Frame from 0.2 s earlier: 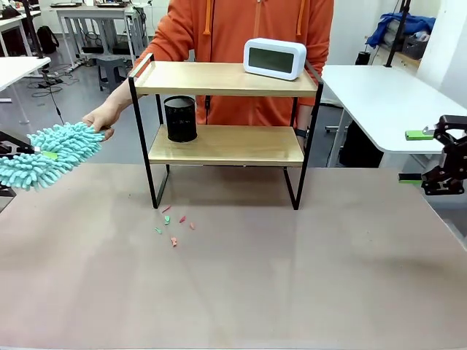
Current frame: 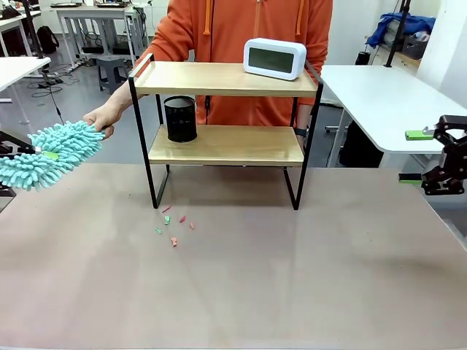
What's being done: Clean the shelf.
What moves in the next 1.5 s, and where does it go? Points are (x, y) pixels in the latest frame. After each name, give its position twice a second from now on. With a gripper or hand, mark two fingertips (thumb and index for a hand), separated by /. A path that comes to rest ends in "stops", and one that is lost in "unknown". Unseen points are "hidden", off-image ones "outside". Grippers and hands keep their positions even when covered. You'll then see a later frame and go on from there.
turquoise microfiber duster: (52, 155) (63, 149) (94, 85) (177, 43)
hand on the left: (96, 131)/(87, 125) (102, 125)/(94, 120) outside (220, 85)/(217, 90)
robot's left gripper: (58, 159)/(58, 165) (56, 147)/(54, 175) (59, 148)/(57, 180) (93, 136)/(96, 172)

